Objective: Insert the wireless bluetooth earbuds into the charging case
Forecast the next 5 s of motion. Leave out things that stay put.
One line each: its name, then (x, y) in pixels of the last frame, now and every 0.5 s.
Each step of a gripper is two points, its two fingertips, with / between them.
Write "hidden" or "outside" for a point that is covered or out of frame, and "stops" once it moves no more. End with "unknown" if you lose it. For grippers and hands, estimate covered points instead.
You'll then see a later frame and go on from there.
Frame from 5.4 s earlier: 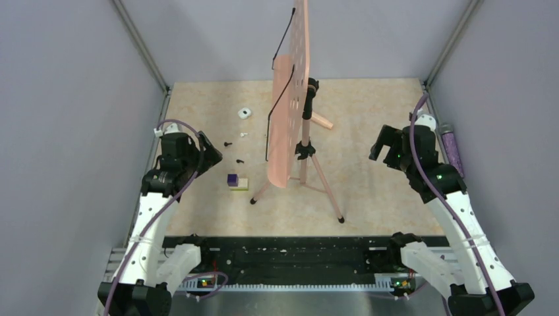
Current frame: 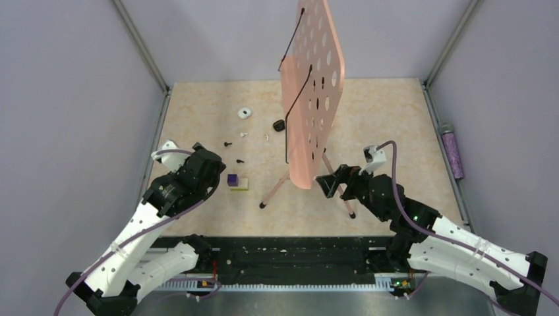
pink music stand: (310, 108) (314, 105) (318, 102) (322, 98) (326, 95) (330, 92) (333, 89) (337, 85) (341, 82) (345, 79) (349, 76)
robot's left gripper: (197, 180)/(216, 160) (196, 181)/(215, 161) (193, 182)/(212, 162) (192, 185)/(211, 165) (196, 184)/(216, 165) (199, 183)/(219, 165) (200, 182)/(220, 165) (248, 179)/(270, 173) (292, 184)/(306, 186) (315, 174)/(326, 177) (325, 151)/(335, 155)
robot's right gripper: (319, 176)/(340, 175) (308, 182)/(325, 176) (266, 185)/(281, 177) (263, 169)/(280, 162) (280, 154)/(300, 154) (313, 147)/(335, 152) (345, 144)/(368, 151) (333, 165)/(353, 162) (336, 170)/(357, 168) (346, 172)/(367, 171) (347, 173)/(368, 172)

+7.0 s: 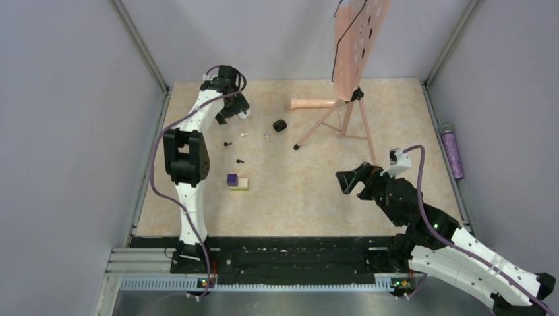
white charging case: (245, 113) (245, 113) (245, 113) (245, 113) hidden hidden (286, 176) stops
purple and yellow-green block: (238, 182) (238, 182) (238, 182) (238, 182) (238, 182) (238, 182) (238, 182) (238, 182) (229, 184) (209, 188) (208, 189)
robot's left gripper: (227, 122)/(243, 112) (238, 121)/(253, 110) (237, 118)/(252, 109) (239, 117)/(249, 111) (241, 126)/(253, 121) (258, 144)/(271, 143) (274, 169)/(289, 170) (271, 172)/(291, 174) (251, 173)/(265, 169) (228, 185)/(241, 179) (267, 181)/(281, 176)
robot's right gripper: (338, 172)/(359, 175) (337, 171)/(358, 175) (336, 171)/(357, 175) (333, 170)/(355, 175) (331, 169)/(352, 173) (331, 170)/(352, 174) (336, 172)/(355, 176) (335, 175)/(355, 179) (330, 178)/(350, 181) (332, 178)/(351, 181) (321, 185)/(342, 186)

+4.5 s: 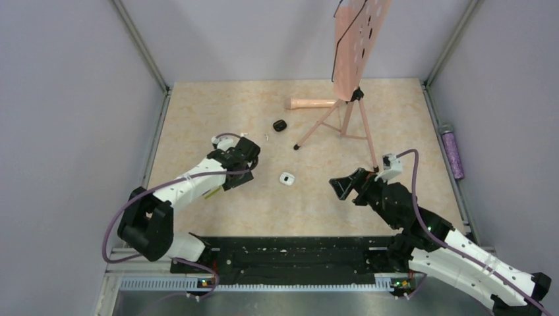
white charging case: (286, 178) (286, 178) (286, 178) (284, 178) (282, 181) hidden hidden hidden (283, 191) (281, 191) hidden
robot's left gripper: (231, 184)/(244, 178) (267, 181)/(281, 176) (233, 179)/(245, 169) (229, 182)/(242, 172) (228, 185)/(242, 175) (229, 186)/(243, 177) (232, 188)/(247, 178) (254, 191)/(271, 178) (274, 193)/(284, 183) (279, 192)/(285, 186) (283, 190)/(285, 188)
robot's right gripper: (332, 179)/(351, 182) (318, 187)/(339, 187) (291, 183)/(307, 180) (274, 177)/(293, 172) (270, 186)/(288, 180) (277, 187)/(289, 181) (278, 186)/(287, 181) (288, 195)/(296, 190) (283, 196)/(290, 190) (281, 194)/(289, 189) (275, 197)/(290, 188)

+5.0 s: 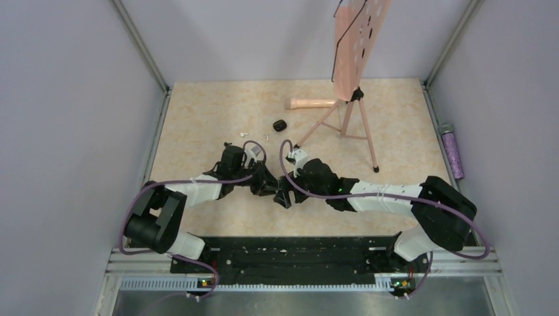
white charging case: hidden (285, 187) (285, 184) (285, 183) (285, 181) (285, 180) (285, 180) (286, 180) (286, 180) (288, 182) (296, 183)
robot's left gripper: (283, 190)/(285, 188) (285, 185)/(288, 184) (286, 181)/(288, 180) (285, 181)/(286, 181) (285, 180)/(286, 181) (285, 179)/(285, 180) (286, 177)/(286, 178) (286, 178)/(286, 178) (286, 178)/(286, 179) (287, 175)/(287, 177) (275, 163)/(283, 166)
robot's right gripper: (275, 197)/(290, 188) (295, 179)/(307, 179) (291, 179)/(300, 182) (302, 182)/(311, 186) (301, 179)/(303, 179) (299, 181)/(294, 183) (296, 176)/(290, 178) (292, 177)/(288, 178) (289, 179)/(289, 179) (291, 180)/(290, 180) (300, 184)/(299, 184)

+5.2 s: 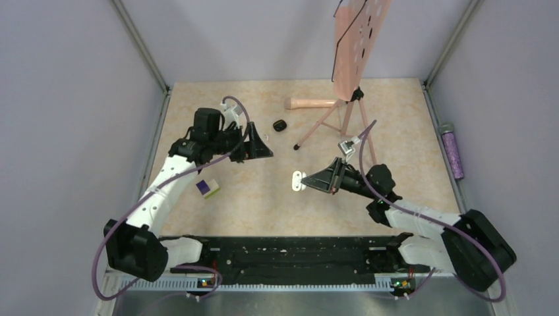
white charging case: (299, 181) (310, 188) (312, 188) (311, 189) (309, 189) stops
white earbud: hidden hidden (242, 135) (242, 135) (241, 134) (236, 135) (231, 137) (227, 137) (225, 137) (223, 140) (219, 141)
robot's left gripper: (256, 156)/(272, 153) (232, 140)/(245, 136) (235, 137)/(243, 133) (237, 137)/(243, 134) (236, 135)/(243, 132) (231, 136)/(238, 133) (223, 140)/(230, 138) (216, 140)/(229, 135) (216, 140)/(228, 131) (217, 144)/(224, 136) (214, 146)/(222, 139)
robot's right gripper: (303, 180)/(303, 180) (313, 187)/(314, 188) (314, 187)/(315, 187) (313, 188)/(314, 189) stops

